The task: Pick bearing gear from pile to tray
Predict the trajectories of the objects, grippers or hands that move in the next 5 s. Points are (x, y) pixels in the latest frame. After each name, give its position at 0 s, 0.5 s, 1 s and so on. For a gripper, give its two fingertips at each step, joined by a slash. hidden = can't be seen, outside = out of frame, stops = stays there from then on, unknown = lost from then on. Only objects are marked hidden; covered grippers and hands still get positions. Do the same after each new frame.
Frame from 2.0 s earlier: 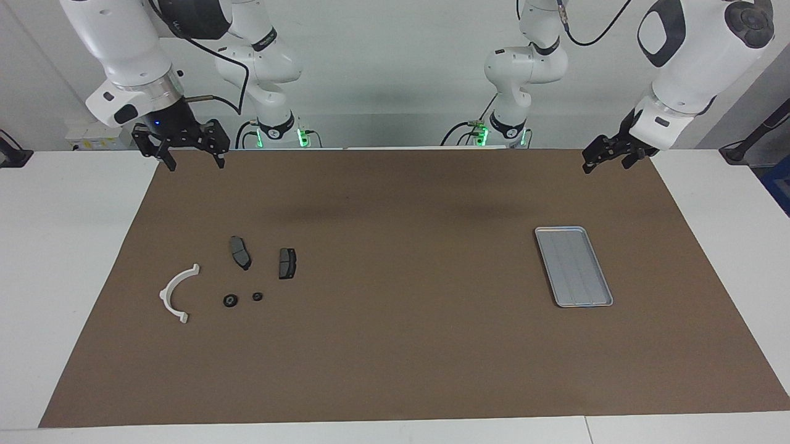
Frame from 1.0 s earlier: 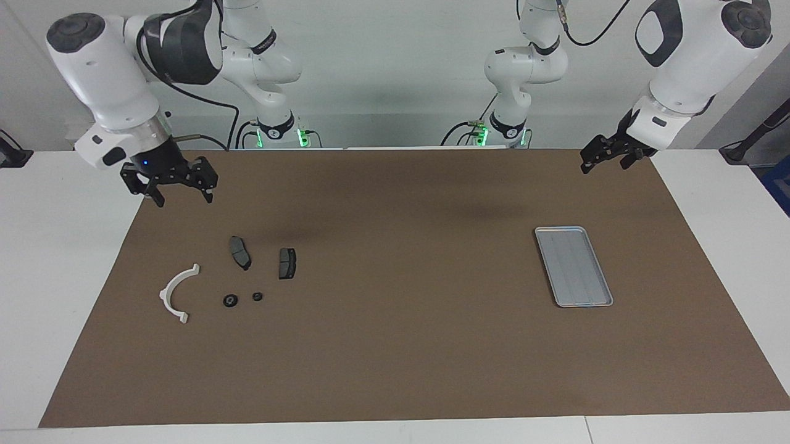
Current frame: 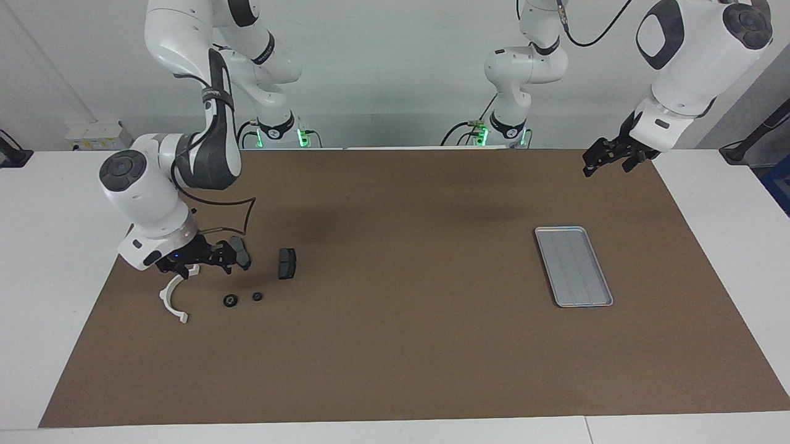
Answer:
larger black bearing gear: (230, 300) (230, 300) (230, 300) (230, 300) (230, 300) (229, 300) (229, 296) (263, 273) (349, 237) (405, 209) (401, 224)
robot's left gripper: (590, 173)/(626, 168) (590, 173)/(626, 168) (588, 182)/(623, 177) (579, 182)/(614, 177) (579, 181)/(614, 177) (580, 176)/(615, 172) (583, 173)/(619, 169) (588, 166)/(625, 161) (589, 167)/(625, 163) (578, 169)/(615, 166) (548, 187)/(584, 182)
robot's right gripper: (188, 275)/(228, 271) (197, 296)/(235, 291) (202, 303)/(239, 298) (206, 305)/(242, 300) (210, 305)/(246, 300) (217, 304)/(241, 301) (220, 301)/(233, 299) (250, 278)/(265, 276) (351, 236)/(366, 237) (401, 210)/(415, 211) (394, 228)/(407, 229)

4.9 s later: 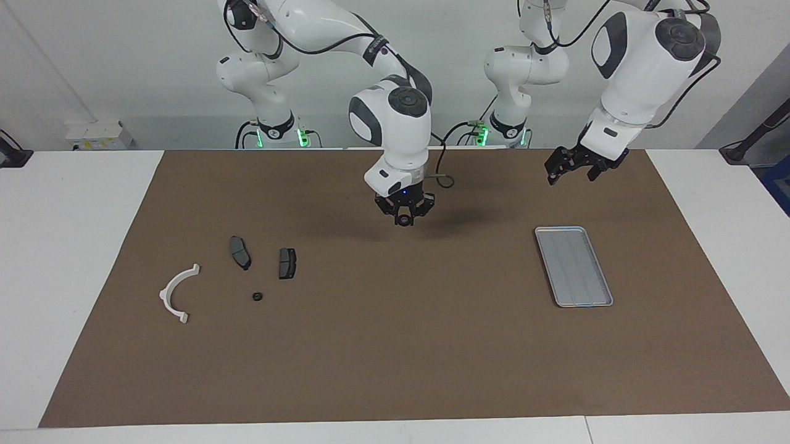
larger black bearing gear: (404, 221) (394, 231) (391, 238) stops
robot's left gripper: (553, 182)/(590, 178) (538, 195)/(573, 188) (538, 197)/(572, 190) (531, 199)/(563, 189) (521, 202)/(553, 192) (516, 202)/(547, 192) (481, 211)/(512, 200) (436, 226)/(466, 213) (375, 249)/(404, 236) (376, 252)/(404, 239) (377, 255)/(402, 242)
robot's right gripper: (398, 223)/(410, 224) (389, 234)/(401, 235) (387, 240)/(399, 241) (387, 244)/(399, 245) (386, 245)/(398, 246) (383, 245)/(401, 247) (357, 250)/(383, 252) (274, 278)/(301, 275) (239, 288)/(267, 281) stops

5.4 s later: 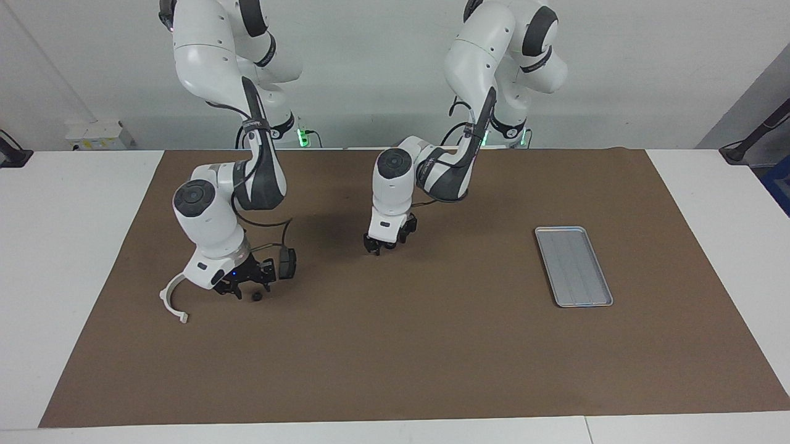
larger black bearing gear: (390, 243) (390, 243) (400, 238) (469, 223) (536, 215) (576, 230) (571, 236) (563, 242) stops
smaller black bearing gear: (257, 296) (257, 296) (257, 296) (257, 296) (258, 295) (285, 279) (355, 245) (392, 231) (390, 240) (387, 248) (383, 252)
robot's left gripper: (377, 253)/(400, 242) (383, 249)/(393, 244) (397, 241)/(407, 236) (459, 209)/(470, 203) (541, 218)/(553, 214) (576, 233)/(587, 230) (570, 240)/(581, 237) (561, 246)/(572, 242) (560, 247)/(571, 244) stops
robot's right gripper: (241, 296)/(267, 290) (244, 298)/(267, 292) (246, 298)/(268, 292) (246, 298)/(269, 292) (251, 300)/(267, 296) (267, 283)/(277, 281) (359, 243)/(368, 244) (390, 232)/(399, 233) (387, 242)/(395, 244) (384, 249)/(392, 251) (380, 254)/(388, 255)

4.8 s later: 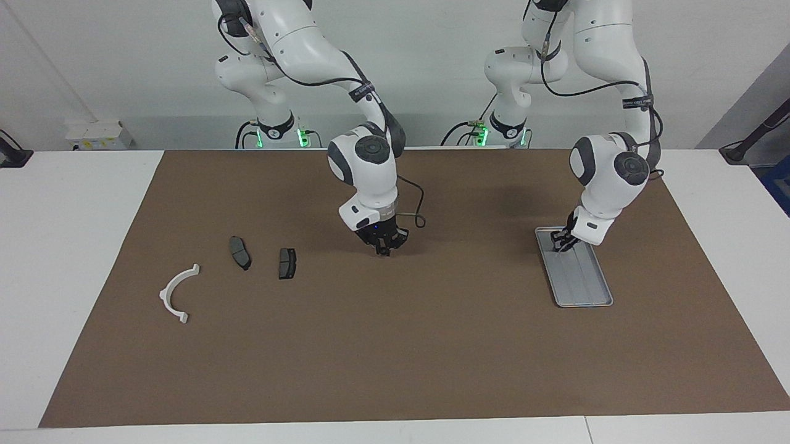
smaller black bearing gear: (384, 252) (383, 253) (383, 253) (383, 253) (383, 253) (383, 253) (383, 253) (383, 253) (383, 253) (401, 252) (472, 252)
robot's left gripper: (559, 249)/(569, 246) (556, 250)/(576, 244) (550, 252)/(572, 244) (491, 251)/(519, 238) (397, 246)/(425, 232) (367, 258)/(395, 244) (369, 261)/(395, 248) (372, 261)/(393, 251) (379, 260)/(388, 255) (395, 260)/(402, 255) (467, 253)/(474, 248)
robot's right gripper: (380, 253)/(388, 254) (379, 255)/(389, 256) (366, 252)/(396, 257) (305, 264)/(345, 261) (205, 241)/(250, 233) (180, 184)/(225, 181) (183, 179)/(227, 176) (183, 180)/(227, 177) (179, 177)/(225, 175) (172, 177)/(217, 175) (172, 177)/(217, 175)

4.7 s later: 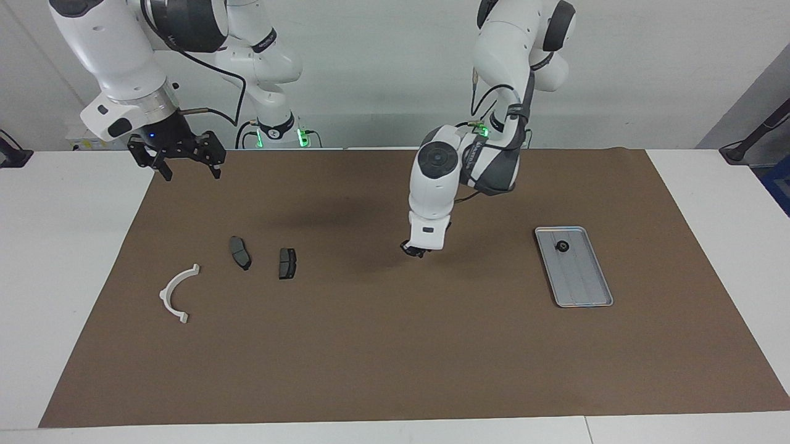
smaller black bearing gear: (417, 252) (512, 252) (571, 262) (578, 270) (577, 276) stops
robot's left gripper: (421, 255)/(428, 250) (514, 255)/(521, 250) (579, 267)/(586, 263) (585, 275)/(592, 272) (579, 281)/(586, 277) (576, 283)/(582, 280) (569, 286)/(588, 276) (581, 275)/(608, 260) (594, 215)/(623, 199) (589, 172)/(622, 160) (582, 179)/(617, 169)

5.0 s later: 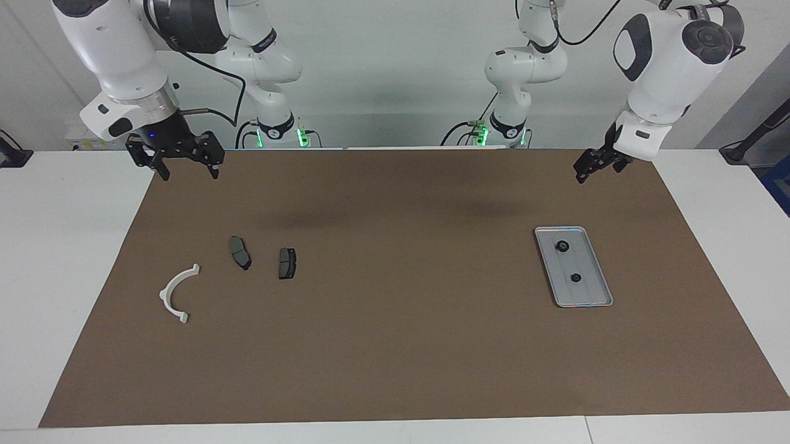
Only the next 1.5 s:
robot's left gripper: (582, 179)/(617, 169) (588, 189)/(625, 182) stops

